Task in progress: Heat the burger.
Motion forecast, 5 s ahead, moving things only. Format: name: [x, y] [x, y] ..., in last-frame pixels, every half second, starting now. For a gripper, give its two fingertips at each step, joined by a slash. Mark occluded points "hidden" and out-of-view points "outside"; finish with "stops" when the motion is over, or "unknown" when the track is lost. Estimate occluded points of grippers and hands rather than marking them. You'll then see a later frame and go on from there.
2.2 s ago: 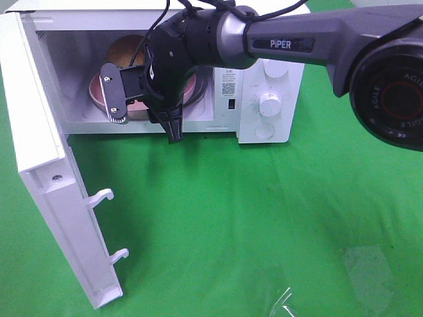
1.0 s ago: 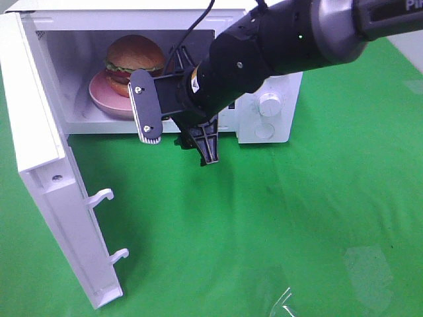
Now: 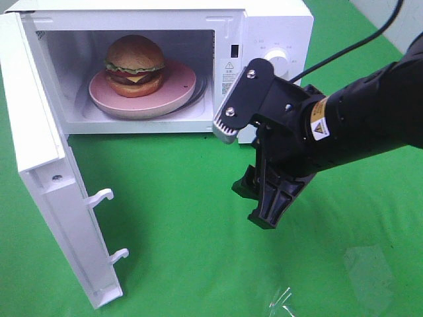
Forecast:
right gripper: [234, 188]/[246, 128] [290, 197]/[324, 147] [353, 212]/[385, 171] [390, 221]/[422, 185] outside outside outside outside outside outside outside

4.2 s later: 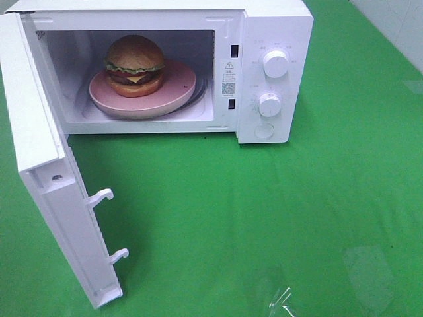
white microwave door: [53, 152] [53, 152] [53, 152] [53, 152] [53, 152] [53, 152] [53, 152] [69, 145] [117, 115] [126, 97] [132, 86]
left gripper: outside outside outside outside outside outside outside [29, 108]/[33, 115] [83, 87]/[87, 92] [131, 72]/[136, 76] [168, 56]/[174, 58]

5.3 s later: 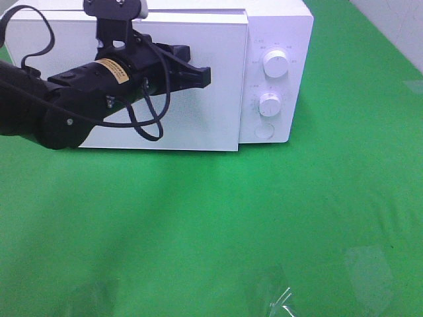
left gripper: [182, 49]/[189, 52] [174, 72]/[197, 78] [166, 96]/[205, 105] [157, 119]/[213, 132] outside outside outside outside outside outside outside

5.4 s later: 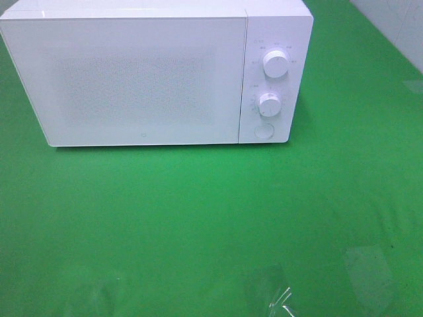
right gripper: outside outside outside outside outside outside outside outside [395, 87]/[422, 89] [364, 96]/[417, 98] [314, 111]/[377, 112]

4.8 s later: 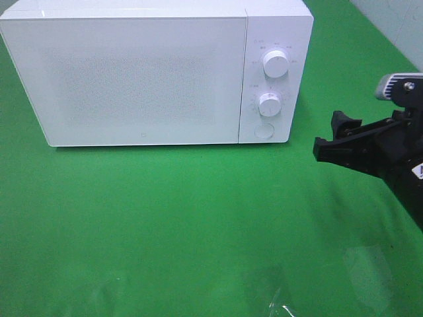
right gripper: [336, 114]/[400, 115] [281, 107]/[342, 107] [259, 100]/[318, 100] [251, 93]/[305, 93] [252, 101]/[303, 101] [245, 101]/[296, 102] [249, 102]/[293, 102] [256, 103]/[283, 103] [257, 103]/[282, 104] [261, 97]/[279, 112] [271, 93]/[268, 117]

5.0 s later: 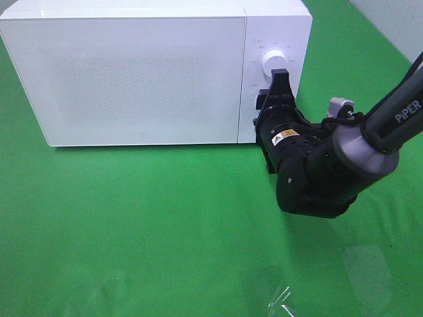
right gripper: [271, 93]/[268, 117] [272, 93]/[268, 117] [272, 92]/[268, 118] [265, 79]/[276, 128] [252, 80]/[283, 127] [220, 97]/[268, 129] [242, 123]/[294, 126] [281, 149]/[336, 126] [367, 170]/[418, 135] outside outside

